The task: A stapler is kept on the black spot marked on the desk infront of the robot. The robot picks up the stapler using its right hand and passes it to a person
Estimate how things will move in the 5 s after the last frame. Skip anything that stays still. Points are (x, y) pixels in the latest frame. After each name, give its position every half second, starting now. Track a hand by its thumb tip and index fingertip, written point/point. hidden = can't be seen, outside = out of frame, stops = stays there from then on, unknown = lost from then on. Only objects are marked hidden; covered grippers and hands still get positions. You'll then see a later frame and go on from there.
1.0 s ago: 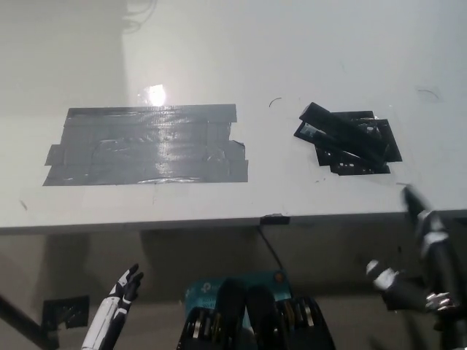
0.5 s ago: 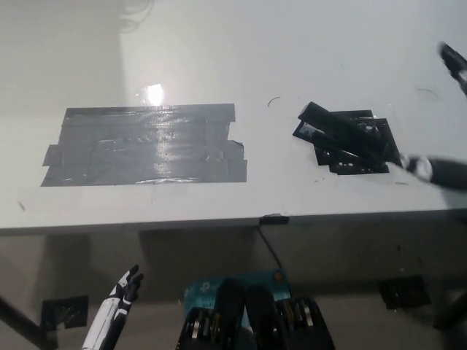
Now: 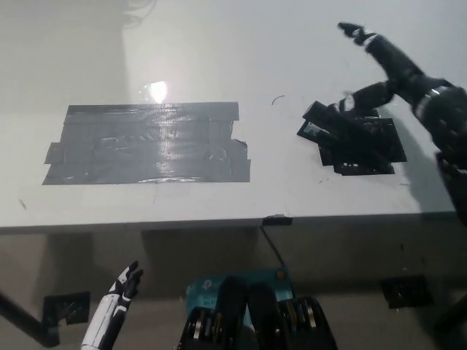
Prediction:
black stapler: (343, 136) (343, 136) (343, 136) (343, 136) (343, 136) (344, 141) (346, 141) (351, 126) (358, 118) (352, 81) (326, 29)
left robot hand: (136, 292)/(136, 262) (136, 289)/(136, 260) (137, 288)/(136, 258) (138, 285)/(138, 254) (139, 281)/(138, 251) (139, 276)/(139, 246) (143, 273)/(139, 241) (144, 276)/(140, 244) (147, 279)/(142, 246) (149, 278)/(143, 244) (151, 275)/(144, 241)
right robot hand: (326, 109)/(339, 25) (321, 134)/(324, 73) (316, 145)/(324, 82) (309, 154)/(318, 93) (311, 159)/(317, 97) (319, 155)/(327, 105) (320, 151)/(334, 106) (318, 120)/(351, 82) (332, 96)/(362, 85) (338, 51)/(365, 51) (320, 2)/(341, 0)
human hand: outside outside outside outside outside outside outside outside (325, 0)/(313, 9) (343, 46)/(330, 90) (318, 55)/(305, 98)

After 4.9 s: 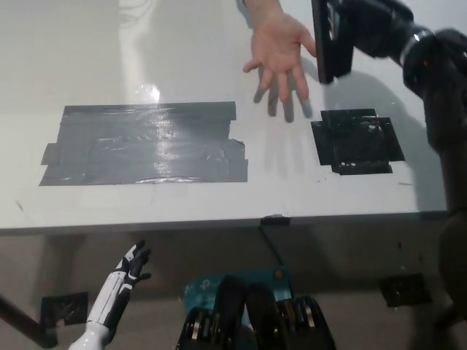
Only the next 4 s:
black stapler: (333, 31) (296, 23) (290, 58) (303, 49) (289, 2) hidden hidden hidden hidden
left robot hand: (150, 275)/(144, 241) (152, 275)/(145, 239) (152, 271)/(147, 237) (155, 265)/(150, 231) (155, 263)/(150, 230) (156, 265)/(150, 230) (154, 268)/(149, 233) (150, 289)/(148, 257) (147, 311)/(144, 277)
right robot hand: (327, 3)/(349, 0) (291, 0)/(311, 0) (252, 47)/(274, 12) (267, 36)/(295, 0) (264, 9)/(305, 0) outside (306, 118)/(329, 30) (331, 251)/(363, 174) (323, 303)/(371, 208)
human hand: (319, 56)/(305, 100) (313, 48)/(303, 91) (318, 58)/(299, 94) (313, 42)/(301, 79) outside outside outside outside outside

